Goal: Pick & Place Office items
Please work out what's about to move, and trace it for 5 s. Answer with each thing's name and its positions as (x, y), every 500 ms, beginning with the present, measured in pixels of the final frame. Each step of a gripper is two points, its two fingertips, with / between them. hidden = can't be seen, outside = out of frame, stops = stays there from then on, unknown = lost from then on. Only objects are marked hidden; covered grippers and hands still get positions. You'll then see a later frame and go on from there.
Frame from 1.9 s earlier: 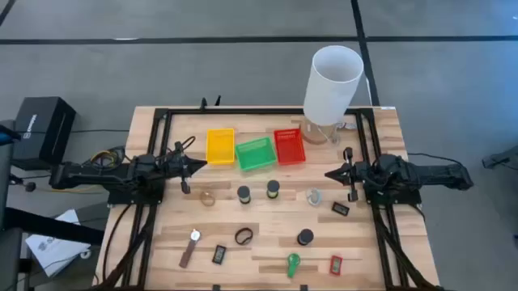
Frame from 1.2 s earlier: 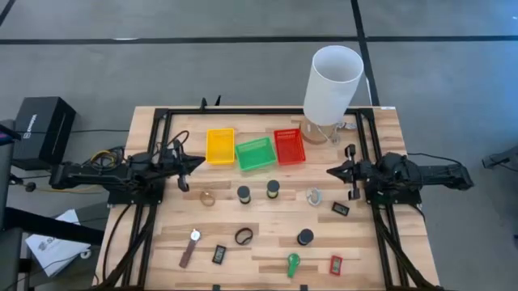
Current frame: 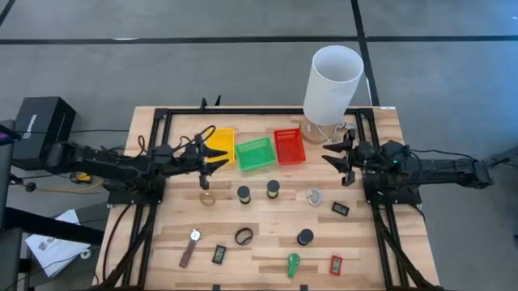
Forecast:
robot's left gripper: (229, 154)/(230, 160) (235, 173)/(235, 179) (244, 190)/(244, 196) (230, 212)/(233, 217) (213, 242)/(220, 248) (215, 248)/(227, 255) (213, 251)/(226, 257) (210, 251)/(223, 255) (211, 250)/(219, 253) (217, 241)/(225, 244) (217, 192)/(224, 195)
robot's right gripper: (321, 156)/(321, 148) (307, 161)/(308, 155) (300, 156)/(301, 150) (299, 153)/(300, 147) (295, 157)/(297, 151) (290, 153)/(292, 147) stops

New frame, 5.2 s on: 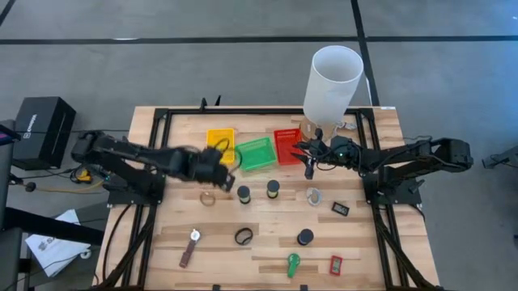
black digital thermometer: hidden (221, 150) (221, 148) hidden hidden hidden hidden hidden hidden (221, 138) (221, 138)
robot's left gripper: (218, 168)/(225, 172) (207, 143)/(215, 145) (217, 137)/(224, 141) (218, 136)/(224, 142) (218, 130)/(223, 136) (219, 132)/(224, 138) (219, 135)/(223, 141) (219, 132)/(225, 141) (220, 129)/(227, 138) (231, 133)/(236, 145) (240, 158)/(240, 173)

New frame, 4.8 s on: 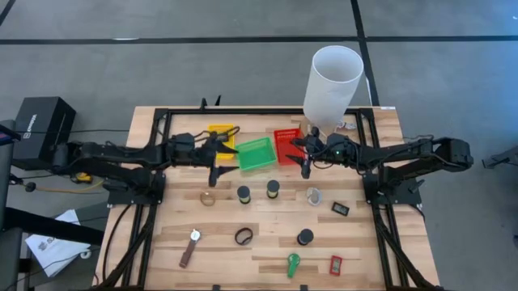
robot's left gripper: (239, 153)/(239, 167) (244, 171)/(242, 186) (250, 176)/(248, 191) (250, 180)/(249, 193) (250, 185)/(248, 199) (249, 181)/(250, 194) (248, 183)/(248, 196) stops

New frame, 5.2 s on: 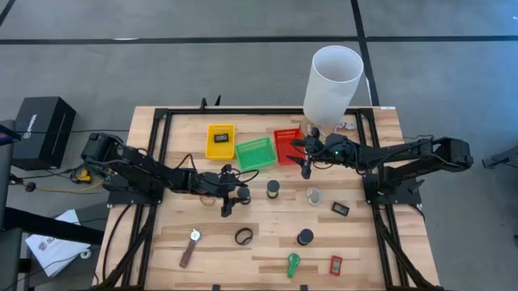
small jar with black lid: (244, 196) (247, 191) (251, 169) (250, 157) (244, 141) stops
robot's left gripper: (248, 187)/(248, 199) (251, 183)/(252, 194) (255, 160)/(257, 170) (252, 146)/(255, 157) (245, 131)/(251, 141) (243, 132)/(249, 141) (243, 131)/(250, 141) (243, 130)/(251, 141) (246, 132)/(253, 144) stops
robot's right gripper: (286, 156)/(289, 144) (286, 156)/(289, 144) (286, 156)/(289, 144) (286, 156)/(289, 144) (286, 156)/(289, 144) (286, 156)/(289, 144) (286, 156)/(289, 144) (286, 156)/(289, 144) (286, 158)/(289, 146) (294, 179)/(294, 166) (312, 194)/(314, 183)

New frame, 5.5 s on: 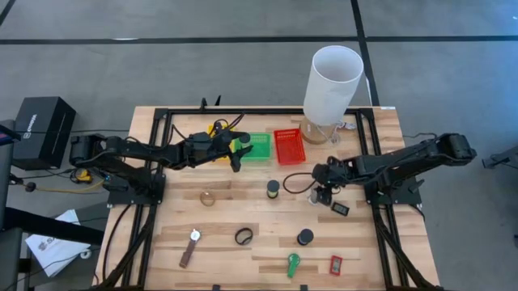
coiled white cable: (313, 196) (314, 196) (314, 196) (314, 194) (313, 192) (295, 153) (291, 146) hidden hidden hidden hidden
robot's right gripper: (314, 188)/(317, 178) (313, 188)/(317, 177) (315, 192)/(319, 182) (313, 189)/(315, 184) (309, 178)/(310, 178) (301, 157)/(301, 157) (291, 138)/(291, 137) (287, 139)/(287, 139) (284, 141)/(285, 138) (282, 148)/(286, 139) (280, 150)/(284, 140)

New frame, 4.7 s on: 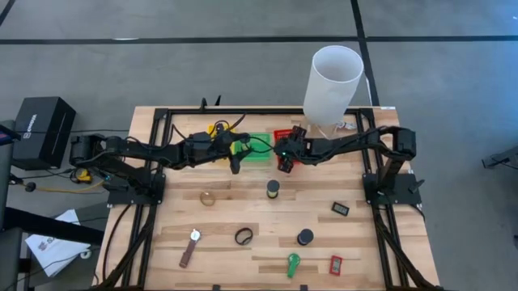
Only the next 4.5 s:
robot's right gripper: (281, 150)/(285, 141) (281, 150)/(284, 141) (287, 159)/(289, 150) (296, 168)/(298, 159) (296, 201)/(293, 192) (279, 184)/(279, 175) (294, 189)/(290, 179) (295, 178)/(293, 169) (286, 175)/(285, 166) (275, 190)/(271, 176)

